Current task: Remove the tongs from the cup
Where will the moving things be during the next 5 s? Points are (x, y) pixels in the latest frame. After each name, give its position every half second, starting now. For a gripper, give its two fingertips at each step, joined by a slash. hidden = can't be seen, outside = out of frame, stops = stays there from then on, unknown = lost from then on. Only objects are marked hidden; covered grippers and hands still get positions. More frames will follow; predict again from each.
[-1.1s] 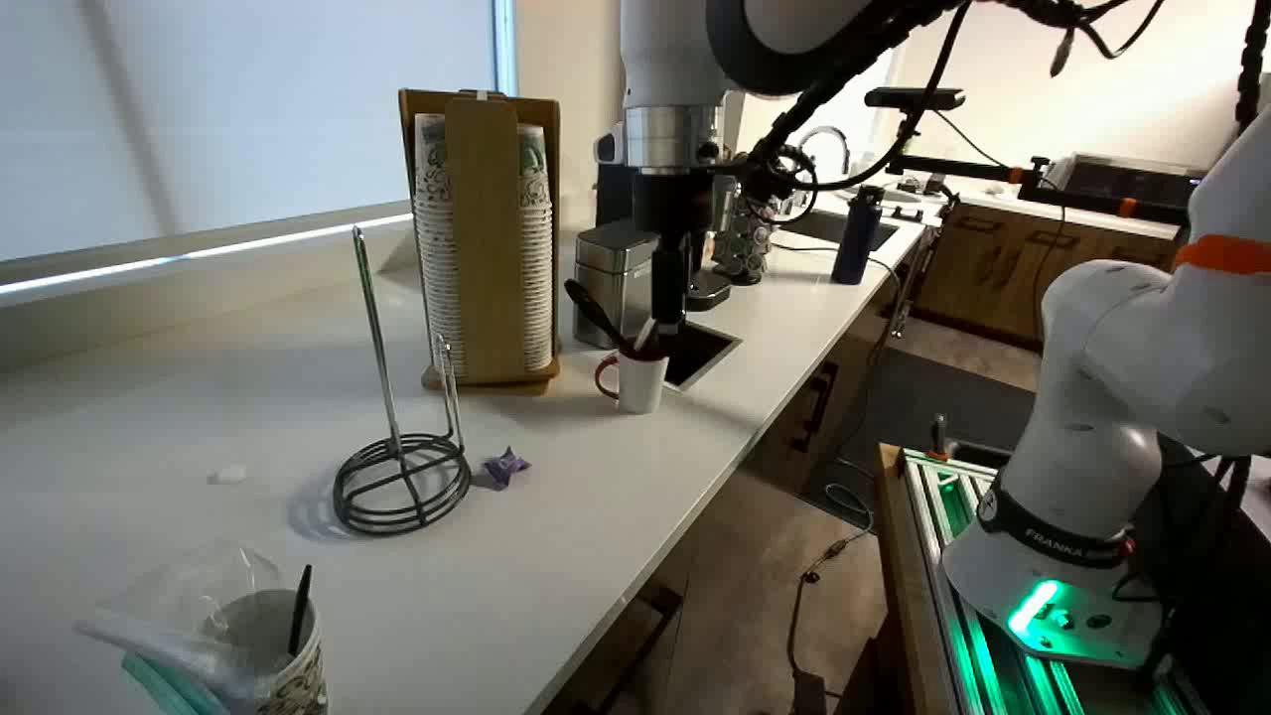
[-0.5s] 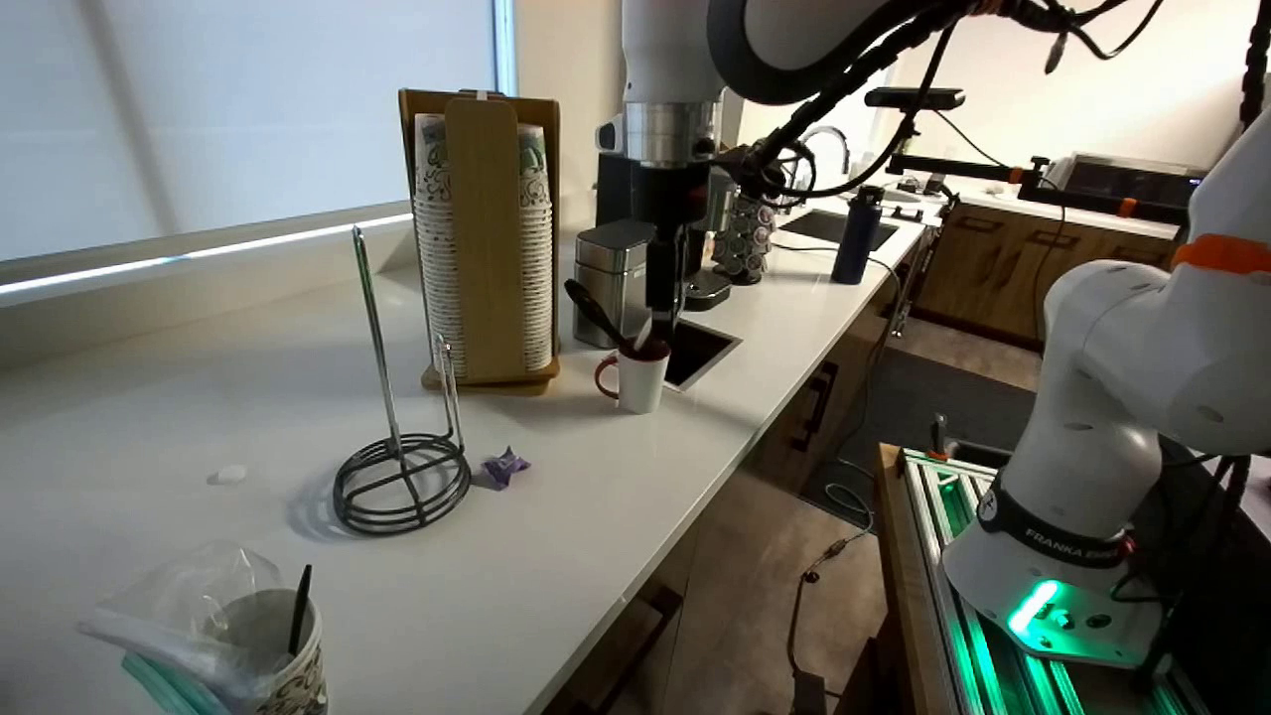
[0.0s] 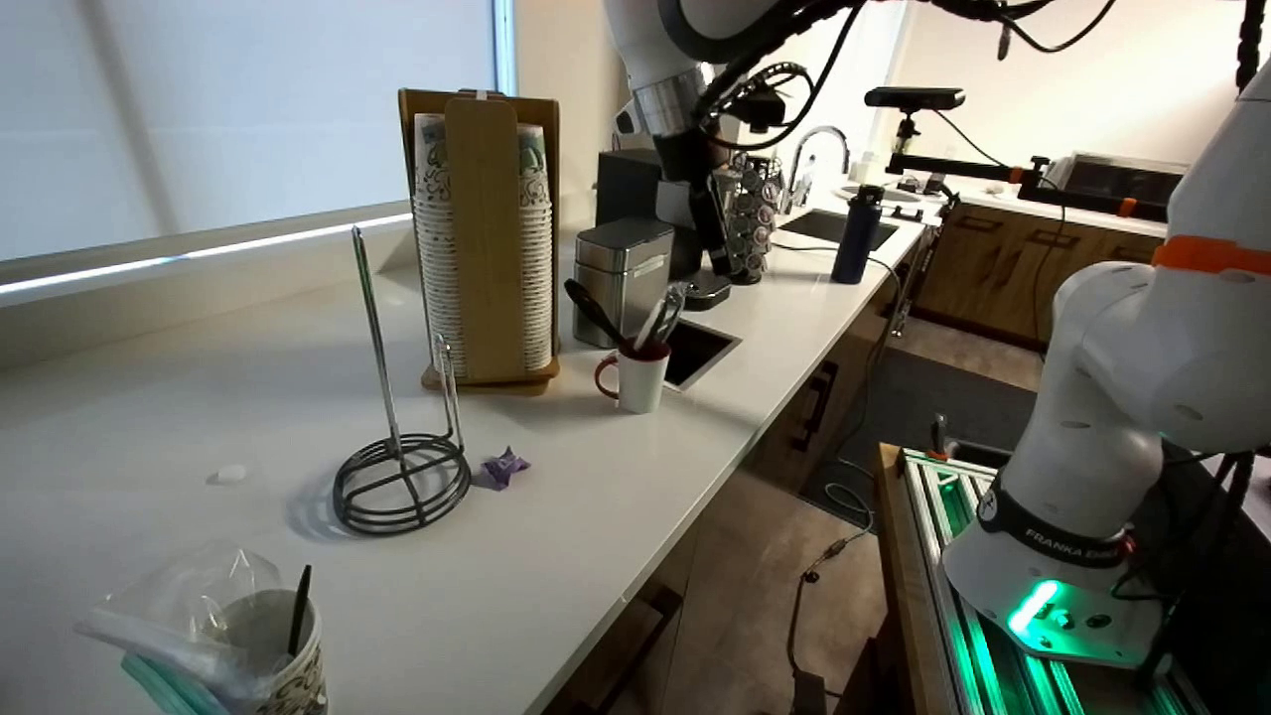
gripper: (722, 244)/(725, 272) (708, 241)/(714, 269) (680, 234)/(707, 256) (673, 242)/(705, 257) (634, 247)/(667, 268) (630, 266)/(664, 281) (614, 263)/(645, 281) (608, 302)/(636, 319) (596, 327)/(613, 344) (595, 347)/(598, 350) (602, 331)/(603, 333)

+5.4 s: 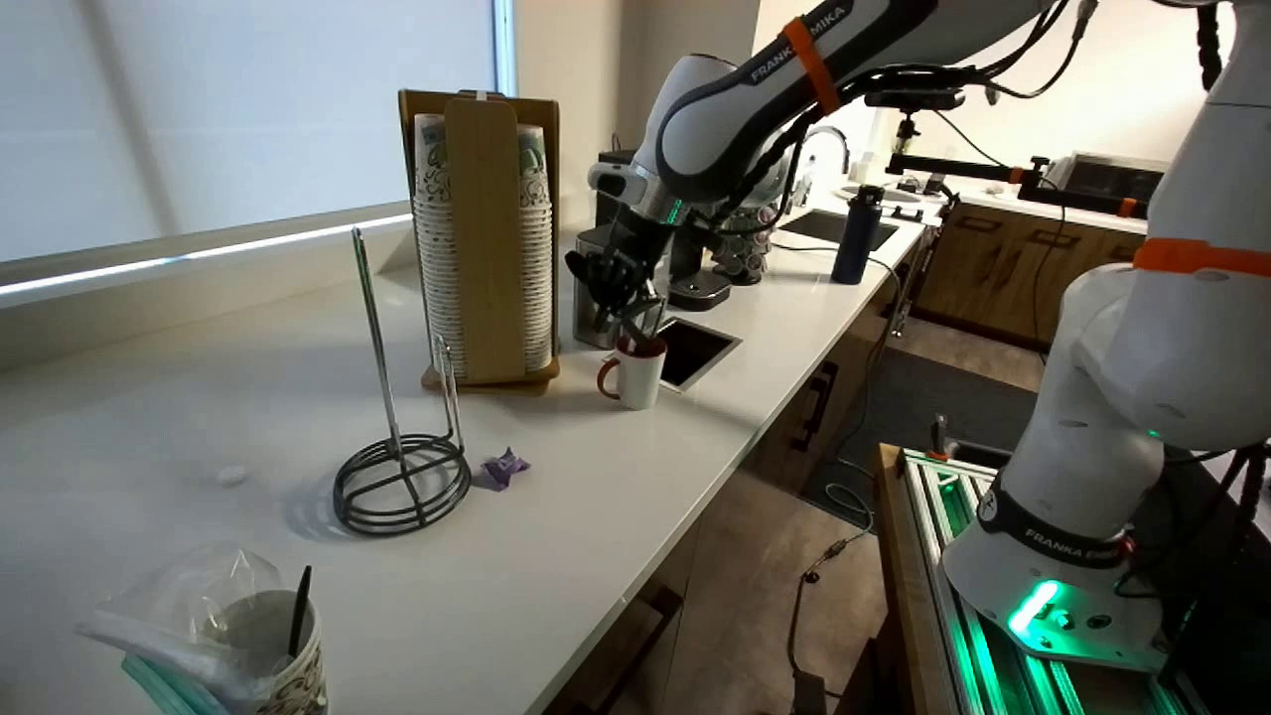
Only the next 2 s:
black tongs: (602, 294) (619, 342) (648, 405) (696, 479) (711, 481)
gripper: (599, 331)/(601, 332) (629, 382)/(632, 383) (652, 416)/(664, 416) (604, 402)/(649, 404) (552, 329)/(605, 355)

